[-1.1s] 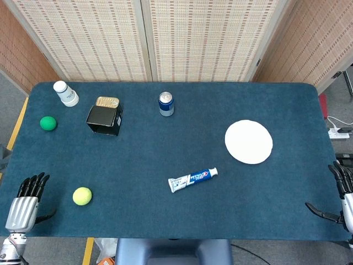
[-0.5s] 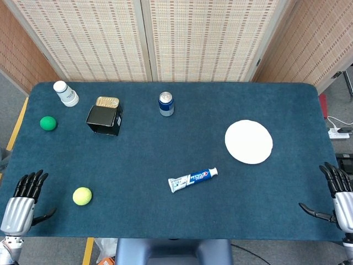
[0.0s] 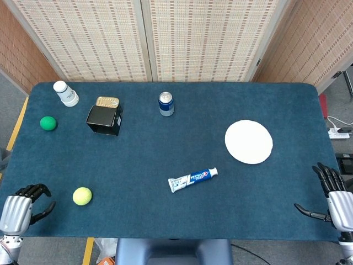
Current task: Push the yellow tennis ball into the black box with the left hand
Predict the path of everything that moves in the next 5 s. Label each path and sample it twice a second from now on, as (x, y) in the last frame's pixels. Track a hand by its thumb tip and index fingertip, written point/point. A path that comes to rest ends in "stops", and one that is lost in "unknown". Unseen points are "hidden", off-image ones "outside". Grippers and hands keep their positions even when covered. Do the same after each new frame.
yellow tennis ball: (82, 196) (82, 196) (82, 196) (82, 196) (85, 190) (90, 180) (95, 170) (100, 160) (105, 148) (108, 141) (107, 133)
left robot hand: (55, 202)/(50, 195) (44, 220)/(43, 219) (68, 221)/(66, 221) (83, 217)/(80, 217) (89, 208)/(85, 207) (95, 196)/(91, 196) (103, 185)/(99, 186) (106, 171)/(102, 172) (109, 159)/(105, 161) (116, 154)/(111, 155) (112, 150)/(107, 144)
right robot hand: (295, 204)/(313, 167) (296, 206)/(314, 168) (294, 208)/(312, 169) (291, 207)/(308, 169) (289, 208)/(306, 169) (290, 209)/(305, 169) (290, 207)/(305, 168) (290, 206)/(305, 168) (290, 205)/(304, 168) (288, 204)/(303, 167) (287, 204)/(301, 167)

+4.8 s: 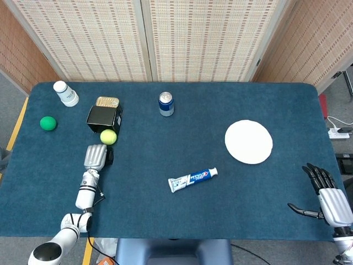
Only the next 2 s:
yellow tennis ball: (108, 137) (104, 125) stops
left robot hand: (112, 150)/(108, 151) (113, 150)/(107, 132) (112, 151)/(107, 132) (100, 157)/(94, 135) (45, 201)/(34, 178)
right robot hand: (288, 204)/(302, 167) (285, 205)/(299, 168) (286, 206)/(299, 168) (287, 205)/(300, 168) (286, 212)/(298, 173)

